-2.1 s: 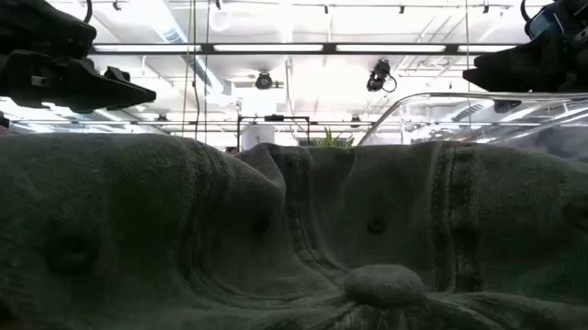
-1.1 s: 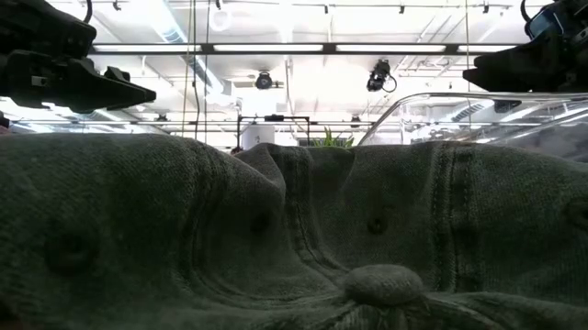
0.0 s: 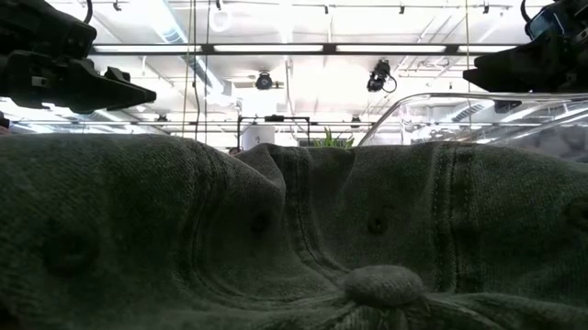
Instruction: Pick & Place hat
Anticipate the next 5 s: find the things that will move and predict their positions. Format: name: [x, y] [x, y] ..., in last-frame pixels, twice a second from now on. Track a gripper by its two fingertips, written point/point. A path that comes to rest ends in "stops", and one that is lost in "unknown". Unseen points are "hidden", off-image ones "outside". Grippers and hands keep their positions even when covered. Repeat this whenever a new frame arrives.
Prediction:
robot's left gripper: [155, 97]/[145, 96] [155, 97]/[145, 96] [155, 97]/[145, 96] [155, 97]/[145, 96] [155, 97]/[145, 96] [156, 87]/[147, 85] [156, 28]/[148, 14] [165, 4]/outside [90, 122]/[92, 117] [79, 145]/[79, 143] [67, 182]/[70, 186]
robot's right gripper: [475, 63]/[464, 74] [475, 63]/[464, 74] [475, 63]/[464, 74] [475, 63]/[464, 74] [475, 63]/[464, 74] [475, 62]/[464, 74] [467, 70]/[459, 76] [467, 50]/[460, 60] [466, 62]/[459, 70] [466, 68]/[459, 77] [466, 69]/[459, 78]

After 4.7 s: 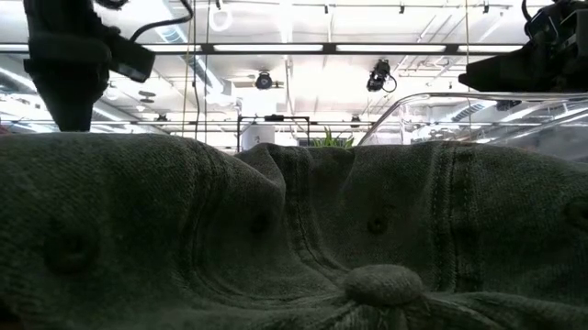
olive green cap: hidden hidden [109, 118] [182, 119] [211, 158] hidden hidden hidden hidden hidden hidden
robot's left gripper: [80, 153]/[81, 153] [69, 183]/[69, 185] [120, 92]/[119, 92] [208, 101]/[207, 102] [225, 156]/[224, 157] [228, 187]/[226, 188] [223, 167]/[212, 174] [212, 89]/[209, 96] [209, 71]/[209, 76] stops
robot's right gripper: [466, 69]/[459, 78] [466, 69]/[459, 78] [466, 69]/[459, 78] [466, 70]/[459, 77] [466, 71]/[459, 76] [461, 77]/[456, 80] [456, 76]/[456, 79] [445, 46]/[446, 48] [455, 114]/[454, 108] [464, 177]/[459, 174] [469, 189]/[463, 186]

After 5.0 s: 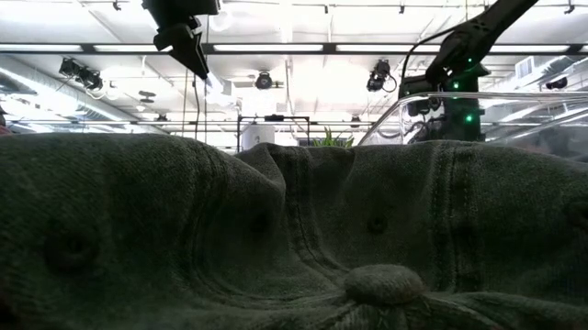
olive green cap: hidden hidden hidden [443, 136] [395, 121] [338, 109] [336, 98] [328, 78] [329, 73] [328, 68] [310, 62]
robot's left gripper: [208, 74]/[206, 78] [206, 74]/[205, 79] [204, 76]/[203, 80] [213, 74]/[214, 72] [250, 77]/[255, 71] [304, 74]/[311, 69] [277, 69]/[284, 64] [277, 51]/[284, 41] [279, 46]/[286, 35] [281, 41]/[289, 30] [284, 35]/[290, 28]
robot's right gripper: [469, 189]/[463, 186] [459, 191]/[452, 186] [470, 203]/[468, 202] [483, 156]/[483, 156] [389, 93]/[389, 93] [340, 111]/[340, 111] [340, 92]/[340, 92] [327, 70]/[328, 70] [332, 69]/[332, 69] [327, 56]/[327, 57] [310, 38]/[310, 38]

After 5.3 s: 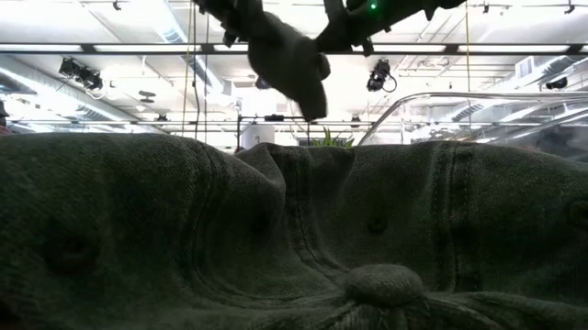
olive green cap: [289, 65] [242, 71] [206, 90] [208, 114] [211, 138] [225, 139] [231, 153] [235, 162] [236, 163] hidden hidden
robot's left gripper: [280, 46]/[280, 46] [222, 44]/[222, 44] [179, 60]/[178, 59] [185, 106]/[183, 106] [188, 138]/[184, 136] [206, 143]/[196, 139] [206, 115]/[197, 112] [201, 95]/[197, 88] [196, 74]/[193, 69] [206, 143]/[205, 140] [208, 153]/[210, 151]
robot's right gripper: [310, 48]/[311, 48] [311, 60]/[314, 63] [311, 63]/[316, 66] [313, 65]/[318, 69] [317, 73]/[322, 76] [321, 78]/[326, 82] [322, 81]/[327, 85] [299, 101]/[299, 101] [259, 150]/[259, 150] [224, 168]/[225, 168] [244, 173]/[244, 173]

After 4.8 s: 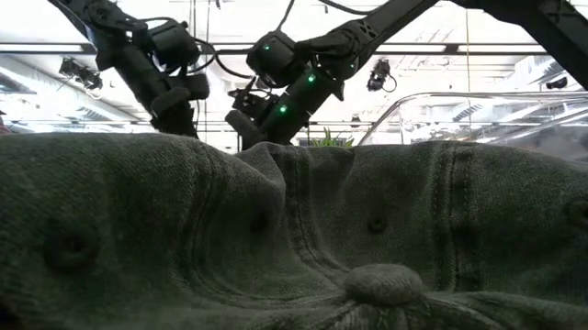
robot's left gripper: [203, 156]/[204, 154] [209, 151]/[211, 148] [200, 56]/[199, 49] [193, 78]/[192, 69] [219, 82]/[219, 71] [236, 68]/[237, 57] [250, 46]/[250, 37] stops
robot's right gripper: [236, 180]/[236, 180] [255, 107]/[255, 107] [349, 23]/[350, 23] [371, 36]/[371, 37] [378, 42]/[377, 51] outside/[451, 21] outside outside outside outside outside

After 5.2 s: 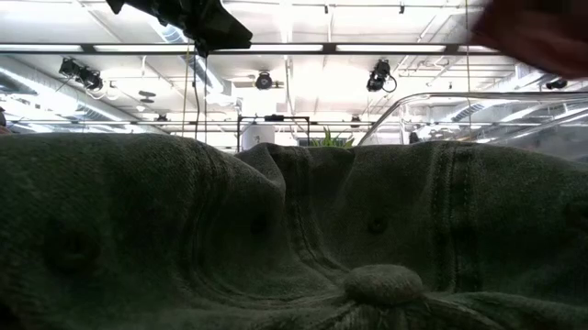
dark red cap: [542, 33] [446, 105] [450, 119] [455, 133] [447, 128] [447, 128] hidden hidden hidden hidden hidden
clear plastic bin: [487, 147] [487, 147] [497, 150] [507, 154] [503, 156] [503, 156] [510, 158] [505, 161] stops
robot's left gripper: [251, 45]/[251, 37] [250, 47]/[250, 39] [248, 50]/[249, 42] [248, 51]/[248, 43] [246, 55]/[246, 47] [242, 62]/[241, 54] [241, 60]/[241, 51] [224, 23]/[220, 6] [87, 38]/[76, 5] outside outside
robot's right gripper: [542, 9]/[541, 10] [429, 77]/[429, 77] [461, 120]/[460, 119] [466, 165]/[465, 165] [442, 122]/[432, 121] [431, 99]/[424, 103] [465, 196]/[464, 195] [424, 135]/[422, 134] [345, 85]/[344, 85] [302, 38]/[302, 39] [295, 38]/[295, 40]

